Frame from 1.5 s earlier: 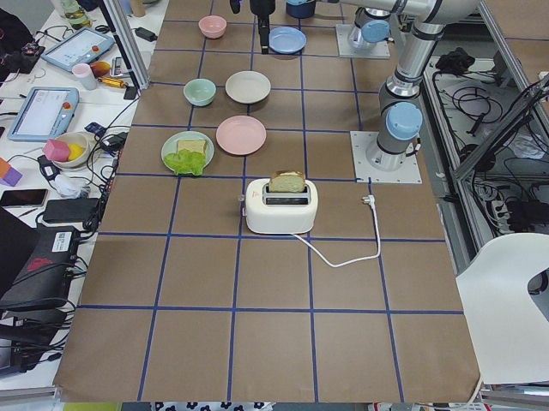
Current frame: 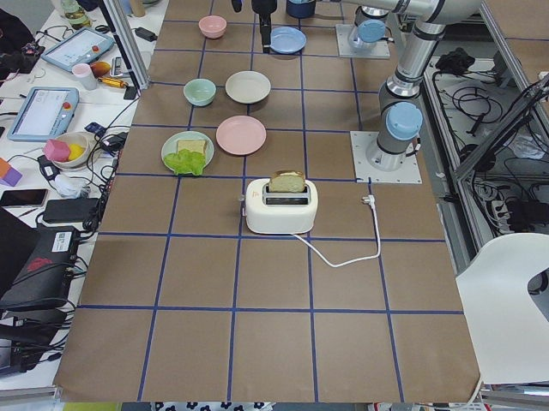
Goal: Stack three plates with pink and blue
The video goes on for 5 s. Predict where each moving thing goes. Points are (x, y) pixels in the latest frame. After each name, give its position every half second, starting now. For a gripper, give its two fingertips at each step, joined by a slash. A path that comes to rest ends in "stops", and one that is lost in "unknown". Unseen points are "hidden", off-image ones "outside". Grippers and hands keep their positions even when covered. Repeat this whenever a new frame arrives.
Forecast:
pink plate: (241, 135) (241, 135) (241, 135) (241, 135) (242, 133) (243, 130) (243, 126) (245, 106) (247, 84) (248, 80) (248, 85)
blue plate: (287, 39) (287, 39) (287, 39) (287, 39) (287, 39) (287, 39) (287, 39) (281, 37) (276, 34) (267, 29) (259, 27)
right gripper: (267, 52)/(267, 49) (266, 54)/(266, 50) (263, 64)/(263, 60) (256, 93)/(256, 88) (251, 104)/(251, 100) (248, 106)/(248, 103) (246, 108)/(246, 106) (247, 90)/(247, 87) (248, 68)/(248, 65) stops
left gripper: outside outside outside (283, 24)/(283, 20) (283, 26)/(283, 22) (283, 29)/(283, 26) (283, 32)/(283, 29) (279, 29)/(279, 26) (274, 25)/(274, 22) (268, 18)/(268, 16) (261, 15)/(261, 13)

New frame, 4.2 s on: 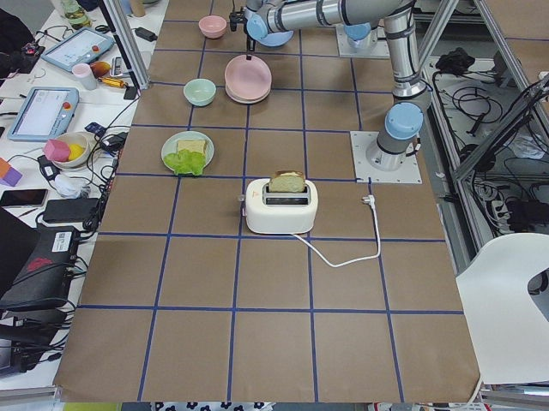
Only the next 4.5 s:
blue plate: (274, 33) (264, 27) (257, 31) (253, 42) (250, 55) (249, 69) (249, 74) (248, 79) stops
right gripper: (249, 60)/(249, 57) (248, 65)/(248, 61) (253, 64)/(253, 60) (260, 59)/(260, 56) (266, 58)/(266, 54) stops
left gripper: (273, 23)/(273, 21) (265, 16)/(265, 13) (260, 19)/(260, 16) (257, 28)/(257, 26) (256, 41)/(256, 38) (255, 53)/(255, 51) (252, 55)/(252, 51) (249, 56)/(249, 52) (246, 57)/(246, 52) outside

